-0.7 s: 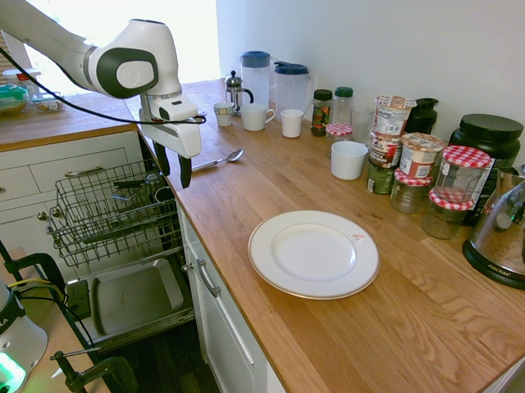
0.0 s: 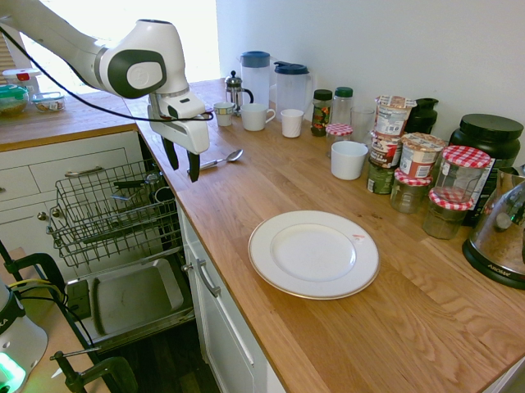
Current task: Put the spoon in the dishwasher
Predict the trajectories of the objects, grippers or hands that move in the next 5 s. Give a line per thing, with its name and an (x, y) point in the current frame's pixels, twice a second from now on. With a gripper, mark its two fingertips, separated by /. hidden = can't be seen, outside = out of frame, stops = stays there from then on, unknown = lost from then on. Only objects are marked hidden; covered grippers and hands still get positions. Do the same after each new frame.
metal spoon: (217, 161) (217, 161) (217, 161) (217, 161) (217, 161) (213, 157) (208, 150) (202, 144) (148, 133) (129, 139) (104, 153)
gripper: (198, 177)/(181, 166) (213, 161)/(197, 153) (223, 164)/(210, 155) (224, 167)/(213, 158) (225, 167)/(215, 159) (223, 165)/(218, 161) (220, 163)/(219, 162) (199, 142)/(199, 141) (150, 134)/(150, 134) (132, 139)/(132, 139) (106, 154)/(106, 154)

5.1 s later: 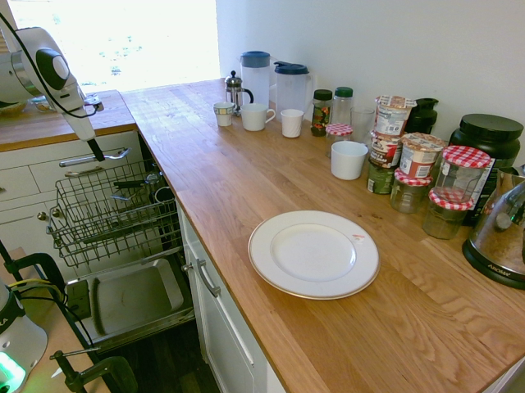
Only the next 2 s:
metal spoon: (95, 158) (94, 185) (99, 201) (104, 217) (107, 228)
gripper: (101, 159)/(101, 159) (98, 187)/(98, 187) (106, 216)/(105, 216) (107, 228)/(107, 227) (109, 228)/(109, 228)

